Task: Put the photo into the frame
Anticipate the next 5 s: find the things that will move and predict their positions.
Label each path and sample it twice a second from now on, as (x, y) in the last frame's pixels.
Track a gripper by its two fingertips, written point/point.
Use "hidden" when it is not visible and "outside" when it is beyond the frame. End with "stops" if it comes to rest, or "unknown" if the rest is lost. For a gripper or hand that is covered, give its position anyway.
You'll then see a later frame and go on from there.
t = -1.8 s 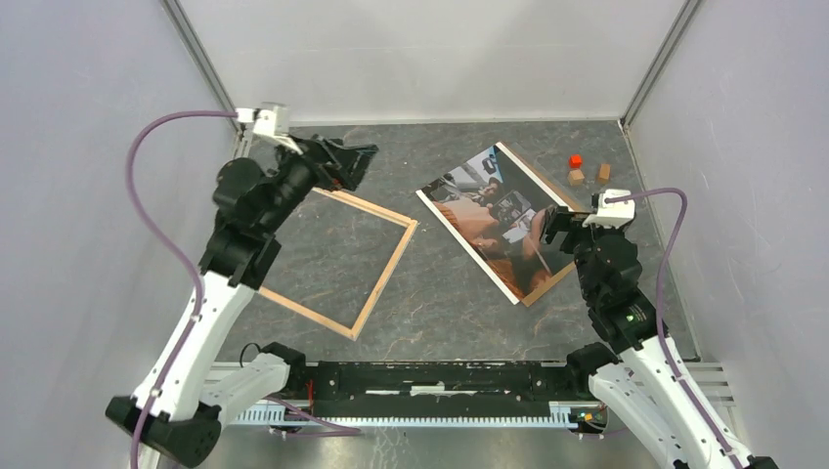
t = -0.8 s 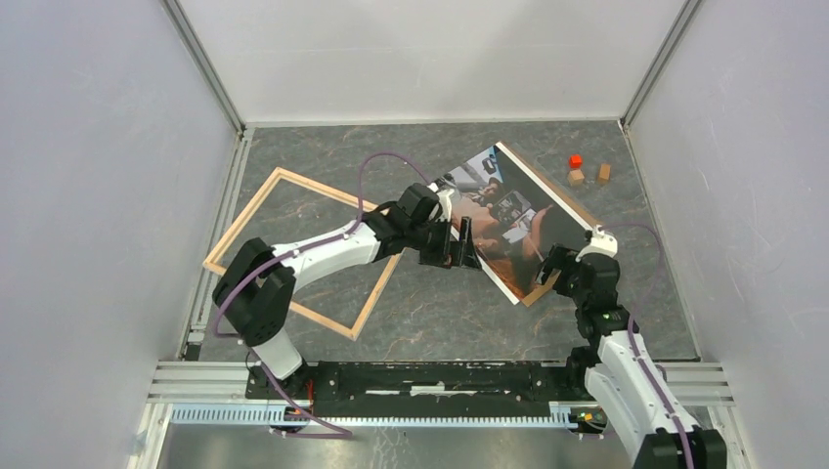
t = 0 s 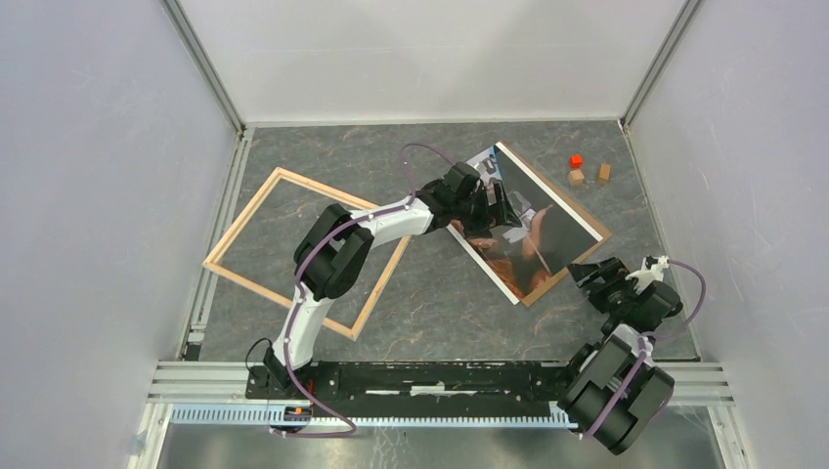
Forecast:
robot's left gripper: (493, 235)/(520, 225) (488, 240)/(514, 231) (489, 239)/(517, 230) (490, 239)/(518, 230) (492, 239)/(520, 229) (494, 238)/(522, 228) (498, 239)/(527, 230) (503, 243)/(533, 238) stops
robot's right gripper: (569, 264)/(583, 280) (568, 261)/(579, 278) (577, 248)/(581, 265) (575, 257)/(583, 276) (569, 252)/(575, 271) (562, 255)/(566, 274) (571, 250)/(581, 269) (587, 240)/(601, 261) (607, 224)/(619, 245) (608, 219)/(619, 239) (607, 209)/(615, 227)

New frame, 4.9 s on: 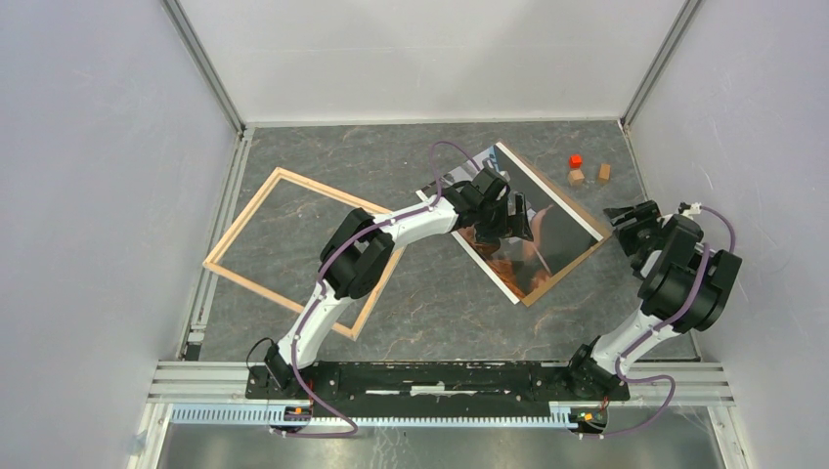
clear sheet: (516, 214) (517, 212) (518, 212) (519, 210) (520, 208) (522, 209) (519, 196) (459, 182) (385, 212) (361, 252) (362, 260)
robot's left gripper: (501, 244)/(531, 240) (501, 244)/(531, 240) (501, 244)/(531, 240) (501, 243)/(531, 239) (500, 243)/(530, 239) (497, 226)/(529, 227) (433, 149)/(472, 160) (367, 170)/(406, 182) (324, 158)/(367, 165) (333, 157)/(377, 164) (344, 158)/(388, 166)
robot's right gripper: (607, 210)/(616, 228) (600, 203)/(606, 219) (581, 204)/(586, 217) (573, 200)/(578, 212) (569, 202)/(570, 207) (573, 200)/(573, 200) (586, 185)/(586, 185) (537, 88)/(537, 88) (427, 114)/(427, 114) (444, 220)/(444, 220) (432, 245)/(440, 252)

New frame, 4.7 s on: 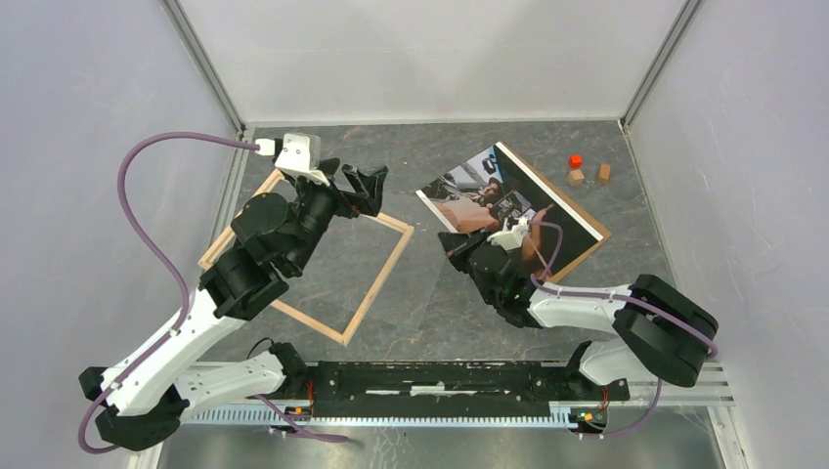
clear sheet: (363, 259) (360, 261) (358, 263) (350, 260) (334, 256) (316, 250) (313, 249) (312, 248) stops
robot's left gripper: (340, 158)/(384, 165) (349, 159)/(393, 167) (358, 161)/(402, 170) (362, 163)/(405, 174) (363, 164)/(406, 175) (365, 165)/(407, 177) (366, 165)/(408, 177) (364, 164)/(405, 174) (352, 153)/(389, 158) stops
robot's right gripper: (441, 232)/(441, 232) (422, 257)/(432, 262) (405, 275)/(418, 280) (390, 286)/(400, 290) (379, 276)/(379, 276) (359, 268)/(359, 268) (358, 262)/(358, 262) (357, 257)/(357, 257) (355, 252)/(355, 252) (344, 235)/(344, 235) (343, 258)/(343, 258)

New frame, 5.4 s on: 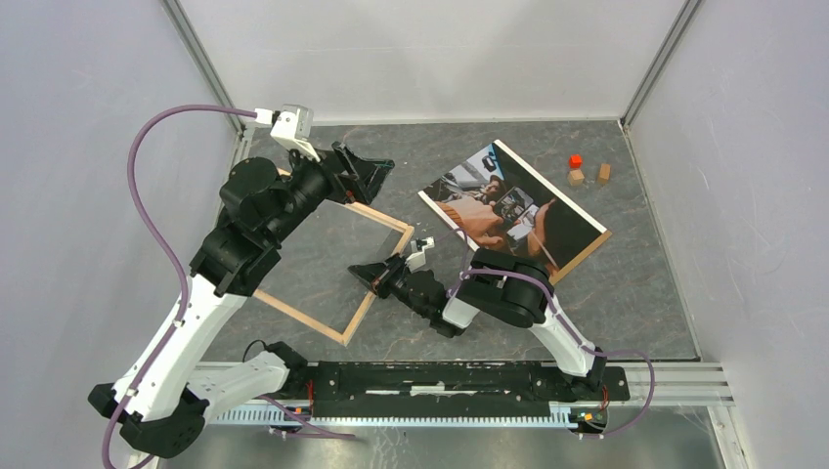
robot's right gripper: (351, 265)/(351, 265) (353, 263)/(353, 263) (355, 265)/(355, 265) (356, 268)/(356, 268) (359, 270)/(359, 270) (360, 269)/(360, 269) (362, 268)/(362, 268) (358, 263)/(364, 269) (352, 263)/(367, 273) (335, 260)/(361, 271) (355, 263)/(385, 274)

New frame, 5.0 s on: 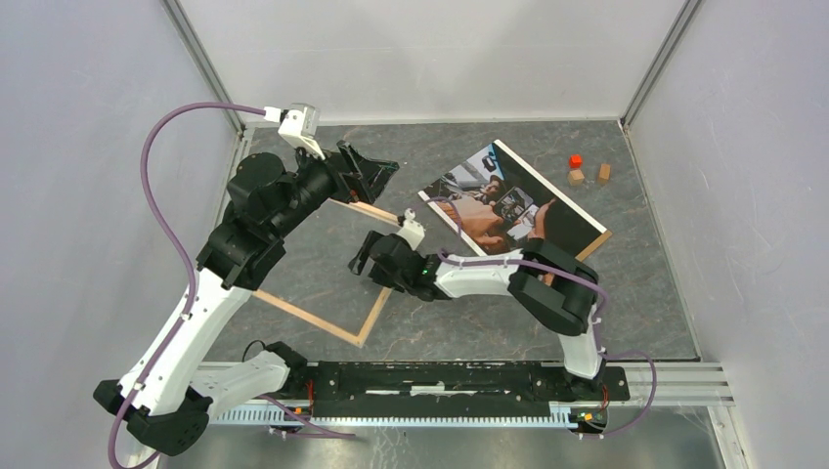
wooden picture frame: (317, 253) (351, 264) (375, 267) stops
clear sheet: (317, 253) (351, 264) (375, 267) stops
printed photo: (512, 215) (517, 214) (531, 210) stops
brown backing board: (516, 220) (522, 218) (536, 212) stops
robot's left gripper: (363, 157)/(396, 163) (370, 159)/(404, 163) (380, 163)/(414, 167) (358, 178)/(394, 174) (337, 194)/(373, 189) (337, 199)/(372, 195) (338, 204)/(373, 200) (336, 204)/(372, 201) (324, 207)/(360, 201) (284, 223)/(315, 205) (288, 231)/(316, 212)
robot's right gripper: (354, 263)/(384, 274) (401, 268)/(429, 279) (427, 272)/(451, 276) (427, 271)/(452, 272) (434, 274)/(461, 275) (433, 277)/(461, 278) (429, 278)/(460, 278) (428, 290)/(461, 283) (438, 294)/(468, 285) (450, 290)/(476, 285) (450, 292)/(475, 285)

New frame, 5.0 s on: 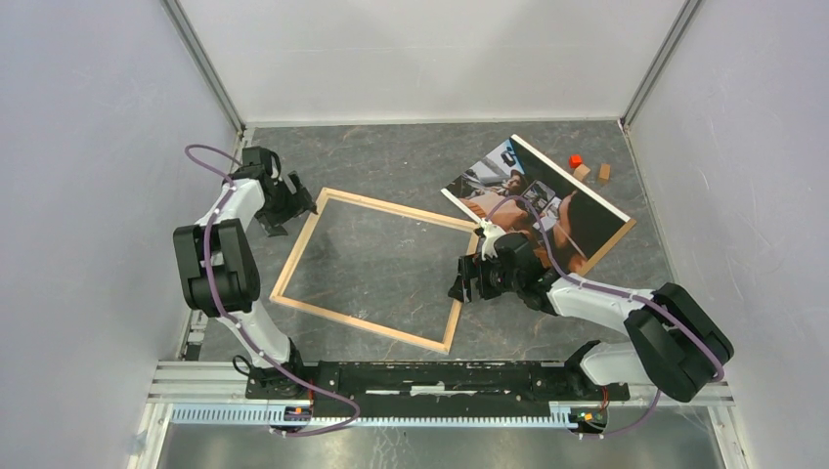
robot's left gripper: (288, 232)/(316, 213) (308, 243)/(331, 223) (310, 245)/(332, 222) (310, 246)/(332, 223) (299, 235)/(323, 212) (323, 230)/(352, 215) (321, 240)/(352, 227) (325, 249)/(355, 237) (335, 250)/(364, 237) (319, 245)/(349, 232) (323, 250)/(353, 236)
robot's right gripper: (450, 292)/(475, 285) (451, 286)/(478, 280) (455, 273)/(482, 270) (453, 281)/(479, 273) (413, 310)/(420, 281) (422, 282)/(444, 263) (462, 271)/(487, 267) (466, 276)/(490, 275) (463, 277)/(486, 277) stops

